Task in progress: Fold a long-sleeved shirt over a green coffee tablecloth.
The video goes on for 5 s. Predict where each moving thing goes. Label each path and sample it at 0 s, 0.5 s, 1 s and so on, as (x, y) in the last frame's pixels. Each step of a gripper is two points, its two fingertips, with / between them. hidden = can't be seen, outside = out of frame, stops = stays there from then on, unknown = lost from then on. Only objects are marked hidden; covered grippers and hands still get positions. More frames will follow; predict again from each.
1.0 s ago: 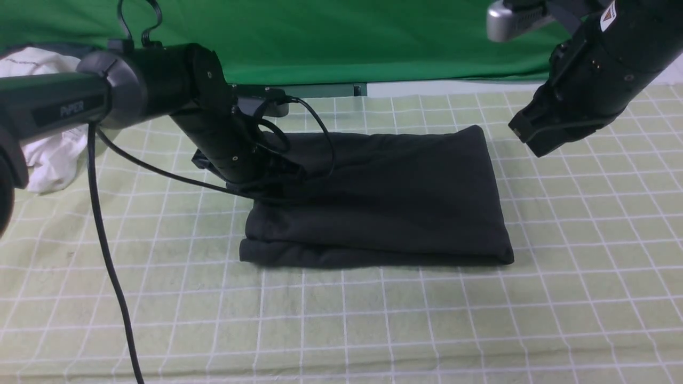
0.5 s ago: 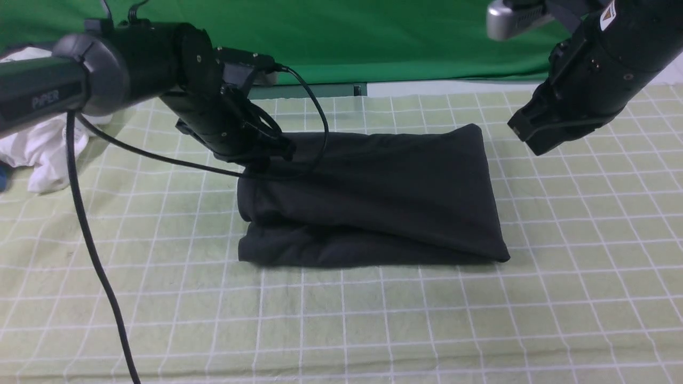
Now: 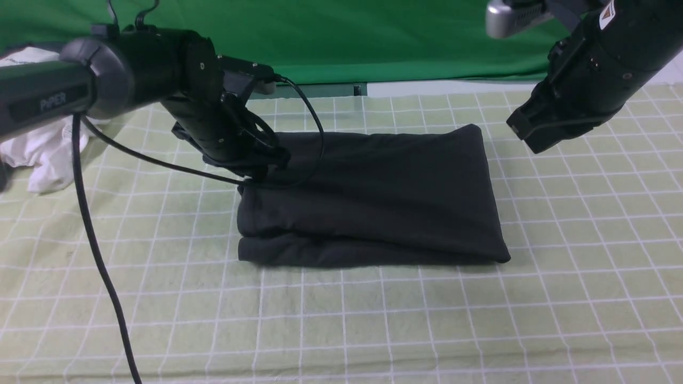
robot's left gripper: (247, 170)/(261, 175) (239, 148)/(258, 152) (255, 240)/(256, 240) (210, 165)/(210, 165) (81, 209)/(82, 209) (39, 314)/(41, 315) (48, 282)/(50, 282) (48, 281)/(50, 282) outside (30, 318)/(31, 318) (30, 320)/(32, 320)
robot's right gripper: (531, 143)/(531, 143) (530, 142)/(531, 142) (530, 142)/(530, 141) (548, 130)/(548, 130) outside outside outside outside outside outside outside

